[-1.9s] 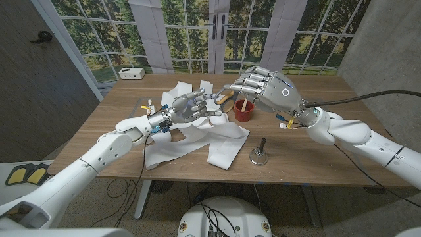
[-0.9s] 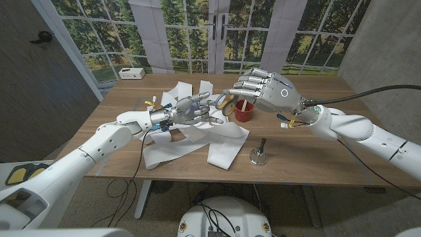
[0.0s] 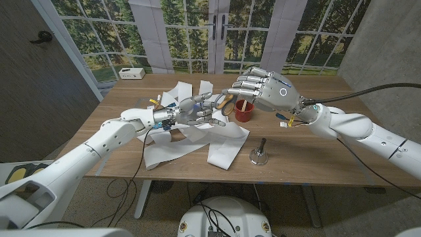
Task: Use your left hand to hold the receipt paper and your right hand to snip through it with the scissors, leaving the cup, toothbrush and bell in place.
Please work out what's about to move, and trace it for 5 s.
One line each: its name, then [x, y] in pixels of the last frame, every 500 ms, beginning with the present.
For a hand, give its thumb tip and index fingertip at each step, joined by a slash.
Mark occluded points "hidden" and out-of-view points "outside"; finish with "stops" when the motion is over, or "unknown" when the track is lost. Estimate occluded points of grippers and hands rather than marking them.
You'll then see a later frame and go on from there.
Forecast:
left robot hand: [211, 94]/[217, 105] [215, 95]/[218, 106] [217, 96]/[219, 106] [217, 97]/[219, 107] [217, 97]/[219, 107] [218, 97]/[220, 107] [219, 98]/[221, 107] [221, 99]/[222, 108] [220, 101]/[224, 109] [222, 101]/[227, 109] [221, 103]/[231, 111]

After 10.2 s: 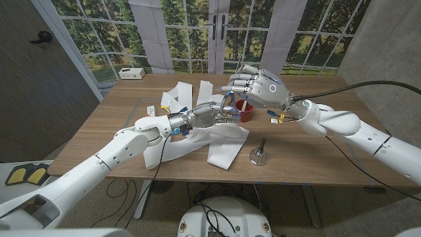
orange and gray scissors: [232, 93] [230, 93] [229, 95] [228, 95] [229, 94] [230, 93] [232, 92] [232, 92] [230, 88] [228, 83] [225, 78]
left robot hand: [224, 105]/[240, 112] [224, 105]/[239, 111] [224, 105]/[239, 110] [224, 105]/[241, 109] [225, 105]/[241, 108] [225, 105]/[241, 108] [224, 105]/[241, 108] [224, 105]/[241, 107] [222, 101]/[239, 103] [222, 98]/[237, 99] [219, 94]/[237, 92]
right robot hand: [234, 88]/[216, 89] [232, 89]/[215, 90] [231, 90]/[214, 91] [230, 90]/[213, 91] [231, 89]/[214, 88] [233, 88]/[217, 83] [236, 87]/[221, 77] [237, 90]/[223, 74] [243, 85]/[234, 63] [251, 77]/[245, 57] [252, 75]/[248, 53]

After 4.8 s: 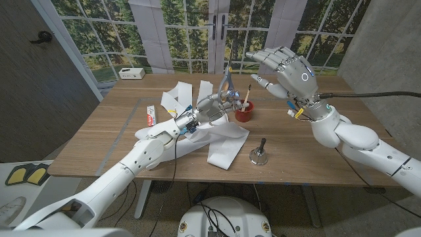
orange and gray scissors: [227, 80] [222, 76] [221, 74] [223, 74] [218, 77] [218, 80] stops
left robot hand: [220, 95]/[238, 94] [217, 92]/[235, 89] [214, 91]/[233, 88] [215, 90]/[234, 88] [218, 85]/[238, 84] [222, 81]/[241, 86] [221, 81]/[242, 86] [221, 81]/[242, 86] [221, 81]/[243, 87] [218, 78]/[244, 89] [218, 78]/[243, 91]
right robot hand: [251, 75]/[246, 54] [253, 76]/[251, 52] [255, 76]/[253, 52] [253, 74]/[253, 50] [252, 73]/[250, 49] [250, 72]/[248, 47] [249, 72]/[246, 48] [248, 73]/[244, 49] [248, 73]/[244, 49] [247, 71]/[245, 47] [246, 70]/[243, 45]

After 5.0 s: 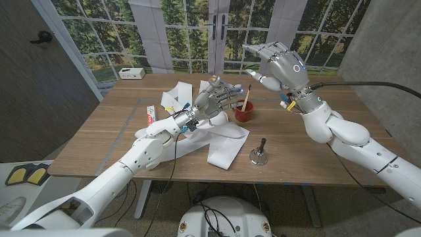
orange and gray scissors: [217, 82] [217, 82] [215, 82] [211, 82] [208, 83] [205, 85] [202, 88] [199, 90] [196, 92] [194, 94] [192, 95]
left robot hand: [218, 78]/[243, 91] [219, 79]/[242, 93] [217, 80]/[239, 94] [214, 80]/[236, 96] [210, 81]/[233, 97] [206, 84]/[229, 100] [202, 87]/[226, 102] [200, 90]/[223, 105] [198, 92]/[220, 108] [195, 93]/[218, 110] [193, 95]/[216, 112]
right robot hand: [246, 70]/[243, 45] [246, 68]/[242, 44] [246, 67]/[242, 43] [246, 66]/[242, 41] [246, 65]/[243, 40] [245, 66]/[241, 40] [243, 68]/[239, 42] [241, 71]/[236, 45] [237, 75]/[231, 51] [232, 80]/[226, 57] [229, 85]/[223, 61]

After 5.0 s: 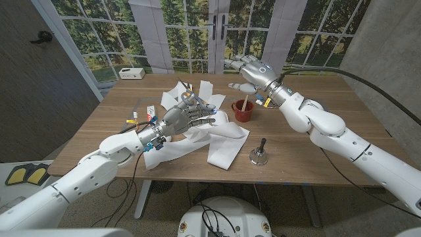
left robot hand: [193, 95]/[216, 112] [193, 95]/[216, 112] [194, 95]/[217, 112] [196, 95]/[217, 113] [197, 95]/[218, 113] [199, 96]/[219, 113] stops
right robot hand: [229, 85]/[223, 61] [226, 91]/[219, 66] [224, 94]/[216, 70] [221, 97]/[212, 74] [218, 101]/[210, 80] [218, 103]/[209, 82] [219, 105]/[210, 84] [219, 107]/[210, 88] [220, 109]/[210, 91] [218, 111]/[209, 95] [217, 114]/[208, 98]

